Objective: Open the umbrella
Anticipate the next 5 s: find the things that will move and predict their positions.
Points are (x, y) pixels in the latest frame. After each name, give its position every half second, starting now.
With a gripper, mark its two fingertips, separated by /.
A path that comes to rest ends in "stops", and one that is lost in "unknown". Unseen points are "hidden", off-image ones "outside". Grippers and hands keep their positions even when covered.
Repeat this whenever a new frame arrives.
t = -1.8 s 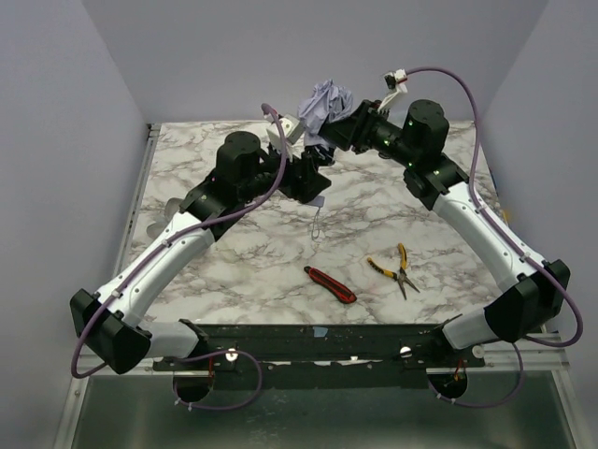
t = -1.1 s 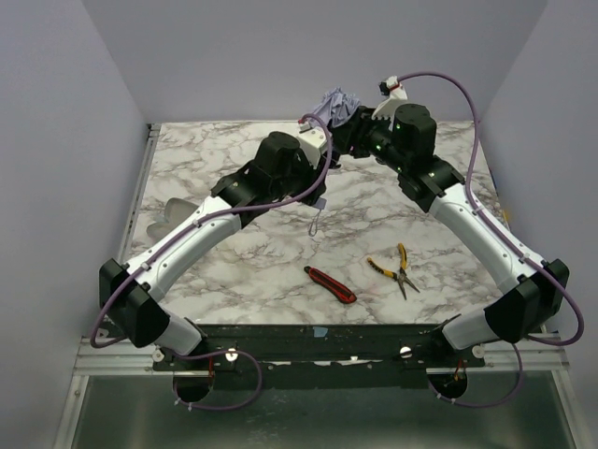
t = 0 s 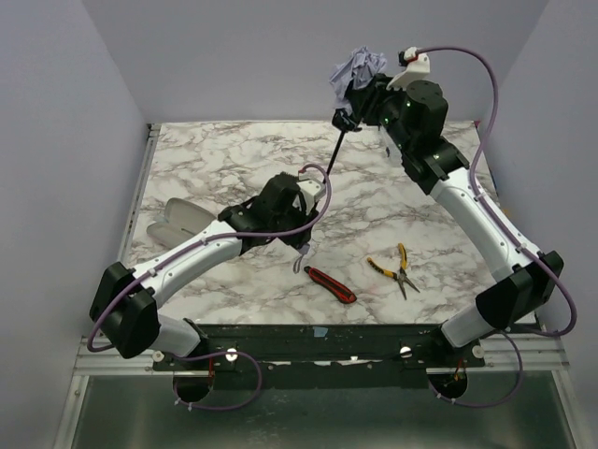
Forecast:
lavender folding umbrella with black lining: (349, 114) (356, 101) (344, 116) (332, 141) (330, 156) (328, 166) (326, 170) (327, 172) (326, 174) (321, 171) (316, 174)
robot's left gripper: (301, 232)/(310, 239) (304, 239)/(314, 248) (301, 186)/(322, 209) (283, 170)/(297, 186) (297, 162)/(305, 165) (310, 163)/(317, 165) (314, 164)/(320, 166) (315, 165)/(316, 165) (332, 177)/(332, 177) (284, 162)/(298, 183) (291, 183)/(301, 212)
robot's right gripper: (354, 90)/(366, 91) (363, 76)/(374, 76) (345, 101)/(353, 99) (329, 120)/(333, 118) (327, 138)/(331, 136) (324, 149)/(328, 146) (322, 151)/(326, 148) (322, 152)/(327, 149) (320, 156)/(325, 153) (320, 150)/(324, 148) (307, 152)/(308, 152)

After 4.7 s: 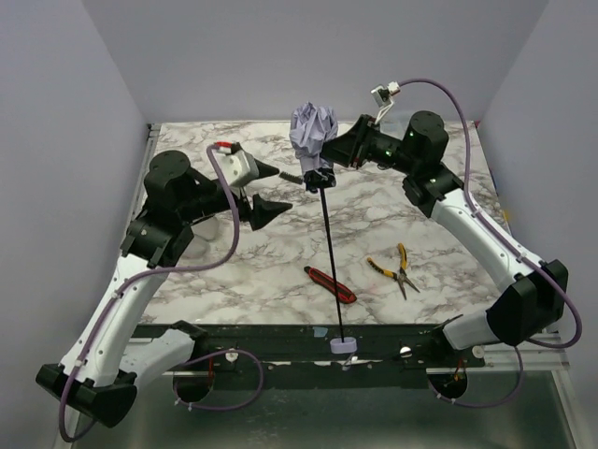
lavender folding umbrella with black lining: (318, 169) (315, 176) (315, 180) (310, 180) (301, 181) (299, 181) (298, 184) (295, 182) (281, 160) (277, 148) (278, 140)
robot's left gripper: (281, 172)/(294, 204) (279, 169)/(298, 193) (299, 171)/(313, 181) (311, 171)/(315, 173) (299, 174)/(302, 175) (298, 173)/(302, 175) (296, 176)/(301, 177) (291, 174)/(295, 175) (283, 156)/(286, 156) (274, 139)/(280, 139) (229, 117)/(255, 158)
robot's right gripper: (314, 149)/(317, 148) (308, 157)/(309, 156) (310, 164)/(309, 161) (307, 167)/(306, 165) (332, 148)/(332, 143) (306, 172)/(309, 165) (306, 168)/(306, 168) (336, 157)/(339, 153) (318, 216)/(324, 198) (308, 209)/(308, 208) (306, 191)/(307, 191)

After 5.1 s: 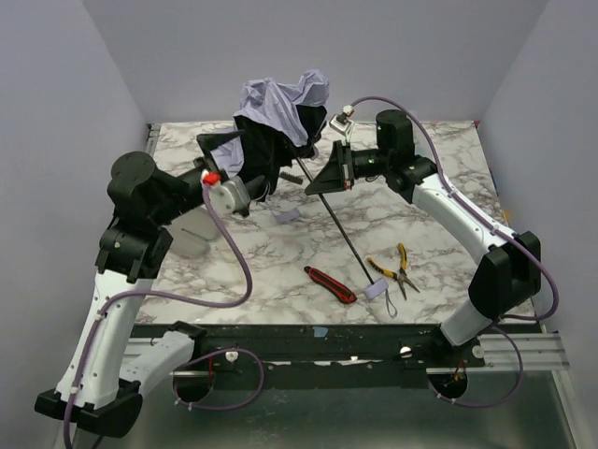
lavender folding umbrella with black lining: (278, 139) (280, 145) (282, 157) (277, 172) (273, 178) (311, 203) (315, 233) (315, 237) (319, 226) (342, 182) (350, 173)
robot's left gripper: (244, 130)/(263, 172) (292, 164)/(289, 184) (305, 165)/(304, 170) (298, 186)/(297, 188) (251, 119)/(253, 121) (300, 143)/(301, 145) (318, 167)/(319, 169) (325, 180)/(326, 182) (314, 179)/(323, 203) (257, 165)/(280, 193) (228, 148)/(258, 173)
robot's right gripper: (305, 192)/(306, 192) (306, 197)/(306, 197) (307, 199)/(307, 199) (314, 178)/(313, 177) (380, 105)/(381, 113) (364, 116)/(373, 108) (333, 137)/(339, 117) (314, 150)/(317, 131) (314, 128)/(315, 127) (340, 93)/(341, 92) (344, 76)/(345, 76)

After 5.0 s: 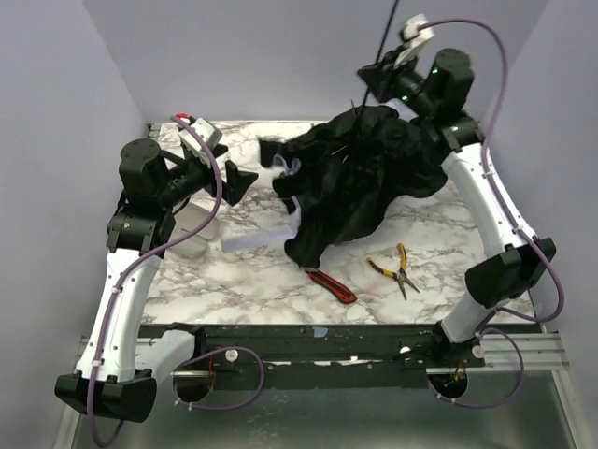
lavender folding umbrella with black lining: (351, 171) (332, 197) (308, 222) (297, 216) (292, 208) (281, 195) (253, 122) (214, 107) (211, 104) (236, 110) (281, 68)
robot's left gripper: (228, 148)/(258, 173) (231, 162)/(258, 193) (266, 164)/(284, 191) (301, 124)/(312, 143) (319, 128)/(322, 136) (311, 128)/(313, 132) (289, 93)/(290, 97) (284, 126)/(282, 127) (284, 116)/(282, 117) (297, 116)/(296, 118) (285, 85)/(279, 111)
robot's right gripper: (353, 71)/(355, 71) (324, 99)/(325, 98) (310, 115)/(311, 113) (306, 104)/(308, 102) (319, 106)/(320, 105) (332, 147)/(350, 120) (350, 171)/(382, 150) (354, 166)/(376, 146) (340, 212)/(354, 194) (319, 203)/(320, 202) (327, 159)/(327, 159)

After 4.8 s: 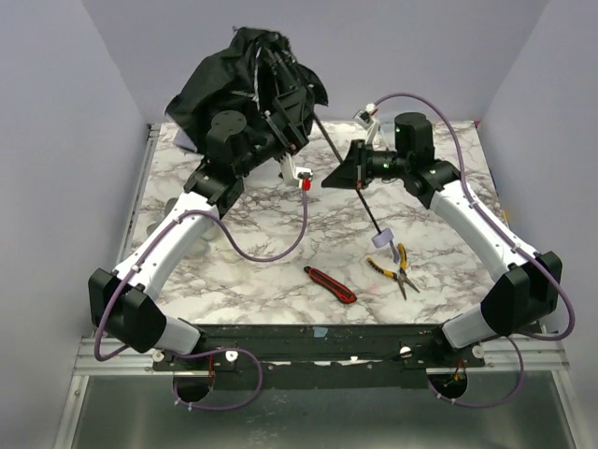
lavender folding umbrella with black lining: (250, 99) (341, 7) (302, 20) (291, 39) (285, 52) (294, 54) (307, 55) (310, 42) (297, 41) (273, 69) (274, 77)
robot's left gripper: (303, 89)/(290, 108) (247, 82)/(269, 121) (273, 147)/(293, 180) (280, 105)/(299, 145) (193, 42)/(234, 79) (263, 53)/(265, 55) (299, 100)/(307, 119) (305, 153)/(311, 174) (329, 104)/(328, 115) (321, 87)/(317, 94) (306, 82)/(304, 85)
robot's right gripper: (323, 182)/(323, 181) (343, 133)/(344, 132) (335, 133)/(336, 132) (346, 126)/(348, 125) (351, 134)/(353, 132) (344, 147)/(346, 146) (331, 157)/(332, 156) (323, 133)/(324, 132) (320, 160)/(321, 159) (318, 182)/(319, 181) (321, 190)/(321, 189)

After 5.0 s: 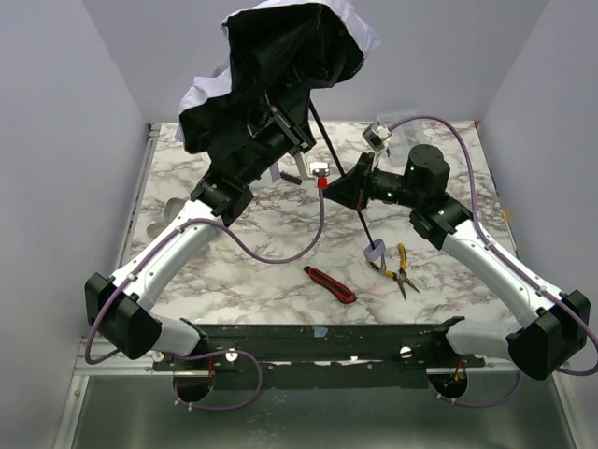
lavender folding umbrella with black lining: (274, 77) (276, 78) (281, 79) (295, 80) (228, 75) (254, 80) (235, 77) (275, 86) (278, 91) (254, 107) (227, 99)
robot's left gripper: (306, 81)/(304, 85) (315, 113)/(312, 117) (318, 96)/(316, 101) (326, 98)/(324, 101) (288, 81)/(287, 84) (303, 87)/(302, 89) (304, 65)/(302, 68) (285, 47)/(283, 51) (272, 37)/(269, 41) (251, 56)/(247, 64) (270, 89)/(265, 99)
robot's right gripper: (321, 190)/(321, 189) (319, 192)/(320, 191) (323, 197)/(323, 196) (331, 199)/(332, 198) (334, 223)/(338, 217) (348, 229)/(348, 228) (353, 222)/(354, 221) (353, 223)/(354, 221) (354, 220)/(355, 218) (343, 224)/(344, 223) (334, 220)/(335, 219)

